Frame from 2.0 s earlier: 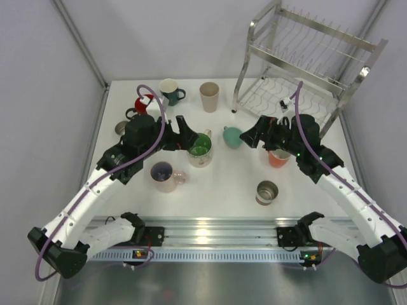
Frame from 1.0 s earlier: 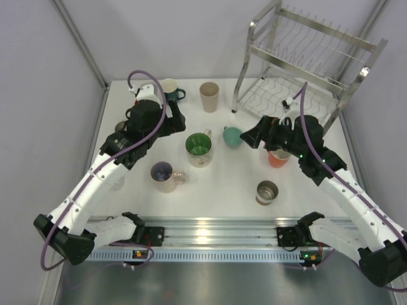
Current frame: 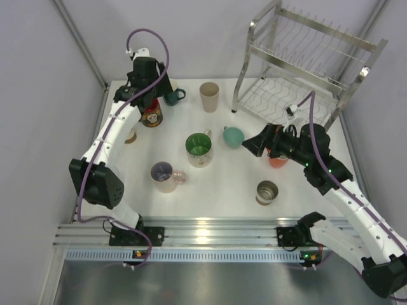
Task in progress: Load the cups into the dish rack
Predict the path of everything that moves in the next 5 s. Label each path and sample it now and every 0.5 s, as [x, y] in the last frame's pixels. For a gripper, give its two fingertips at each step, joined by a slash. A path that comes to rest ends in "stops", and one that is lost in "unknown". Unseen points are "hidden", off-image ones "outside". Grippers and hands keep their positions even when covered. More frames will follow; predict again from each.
dark green mug: [171, 92] [171, 92] [171, 92] [171, 92] [174, 92] [178, 90] [178, 85] [182, 84] [195, 105] [197, 112] [201, 114]
robot's left gripper: [148, 92]/[167, 86] [159, 85]/[173, 80] [153, 86]/[166, 81] [160, 92]/[170, 88] [162, 93]/[170, 90] [171, 94]/[171, 94] [170, 92]/[171, 91] [169, 78]/[170, 78] [181, 97]/[181, 97] [186, 105]/[186, 105] [189, 104]/[189, 104]
robot's right gripper: [244, 142]/[260, 141] [245, 144]/[261, 143] [246, 144]/[262, 143] [247, 145]/[263, 144] [247, 145]/[265, 144] [247, 146]/[265, 146] [247, 146]/[263, 144] [238, 137]/[248, 134] [221, 139]/[227, 135] [208, 138]/[209, 131] [195, 136]/[197, 132]

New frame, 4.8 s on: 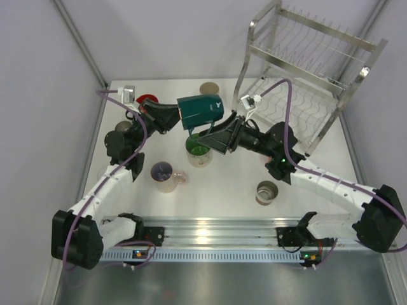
dark green mug: [200, 114] [202, 113] [204, 116] [209, 117] [222, 100] [252, 47] [295, 8] [309, 9] [305, 21] [298, 23] [292, 22]
robot's left gripper: [188, 105]/[188, 105] [190, 104]/[190, 105] [190, 105]/[190, 105] [190, 108]/[192, 111] [183, 109]/[190, 111] [166, 106]/[179, 103] [170, 120]/[183, 117] [172, 126]/[184, 123] stops
robot's right gripper: [198, 139]/[199, 133] [192, 130]/[193, 127] [190, 130]/[190, 130] [198, 134]/[199, 134] [210, 130]/[211, 129] [242, 65]/[245, 65] [293, 19]/[297, 19] [312, 28]/[316, 28] [302, 42]/[305, 41] [297, 45]/[300, 44] [288, 36]/[298, 35]

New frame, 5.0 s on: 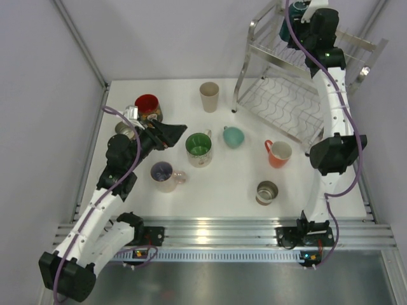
robot's left gripper: [173, 129]/[185, 126] [174, 129]/[186, 126] [174, 129]/[186, 126] [172, 129]/[185, 127] [159, 127]/[176, 124] [162, 134]/[179, 133] [162, 136]/[179, 136] [163, 138]/[179, 138] [163, 139]/[179, 139] stops
robot's right gripper: [288, 36]/[298, 35] [285, 32]/[293, 31] [281, 32]/[291, 31] [281, 32]/[300, 31] [299, 21]/[322, 20] [248, 94]/[264, 93] [262, 127]/[275, 136] [292, 149]/[298, 161] [286, 156]/[291, 168] [284, 156]/[289, 167] [287, 162]/[287, 163]

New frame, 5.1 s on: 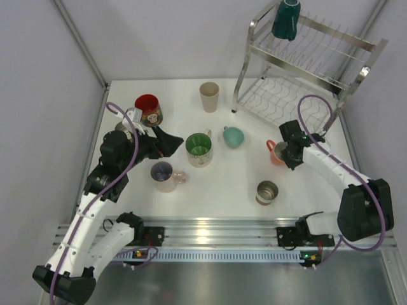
orange mug: [280, 153] [268, 145] [257, 138] [244, 136] [232, 137] [229, 141] [226, 144] [225, 145] [224, 146] [223, 148] [220, 143]
robot's left gripper: [166, 140]/[182, 139] [169, 141]/[184, 139] [176, 140]/[189, 138] [198, 139]/[206, 136] [213, 139]/[219, 136] [208, 132]/[216, 136] [212, 138]/[217, 138] [212, 138]/[216, 137] [212, 139]/[217, 141] [211, 139]/[216, 139] [211, 132]/[213, 133]
robot's right gripper: [288, 162]/[288, 163] [285, 147]/[285, 148] [265, 139]/[265, 139] [245, 131]/[245, 131] [241, 129]/[242, 129] [235, 134]/[235, 134] [232, 134]/[232, 133] stops

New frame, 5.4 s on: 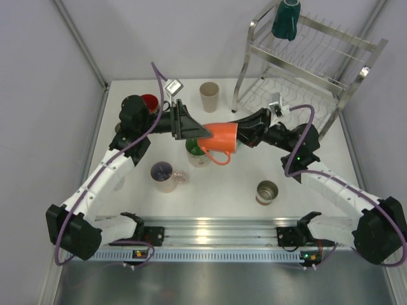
orange mug: [218, 140] [217, 137] [221, 133] [220, 129] [219, 125] [218, 121] [214, 121] stops
robot's left gripper: [212, 134]/[211, 133] [212, 132]/[211, 131] [216, 131]/[216, 125] [214, 127]/[216, 119] [212, 123]/[214, 115] [207, 123]/[214, 114] [203, 123]/[211, 113] [202, 124]/[210, 113] [201, 125]/[209, 113] [201, 127]/[209, 115] [202, 129]/[210, 117]
robot's right gripper: [223, 126]/[223, 125] [221, 123]/[221, 121] [223, 124]/[225, 118] [227, 124]/[235, 114] [238, 121]/[250, 110] [244, 124]/[258, 114] [221, 143]/[231, 129] [213, 147]/[219, 134] [215, 143]/[219, 132] [219, 140]/[222, 132] [219, 135]/[222, 129]

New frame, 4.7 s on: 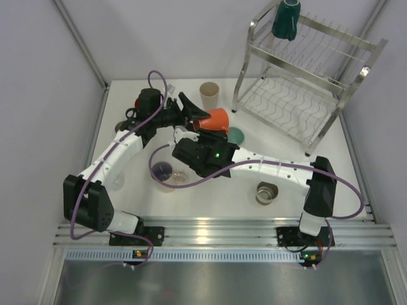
orange mug: [212, 122] [212, 122] [213, 122] [215, 120] [220, 118] [222, 122] [237, 94] [279, 16] [311, 14] [320, 23] [314, 28]
robot's left gripper: [202, 128]/[209, 116] [202, 129]/[210, 117] [202, 128]/[209, 116] [203, 125]/[211, 114] [202, 121]/[211, 107] [189, 107]/[197, 93] [166, 100]/[178, 88] [163, 110]/[176, 99] [162, 113]/[176, 104] stops
robot's right gripper: [220, 138]/[223, 131] [219, 133]/[221, 127] [221, 131]/[222, 129] [224, 129]/[225, 127] [228, 127]/[229, 125] [231, 131]/[231, 130] [238, 109]/[240, 108] [291, 29]/[294, 28] [312, 33]/[315, 33] [318, 38]/[321, 38] [312, 43]/[314, 43]

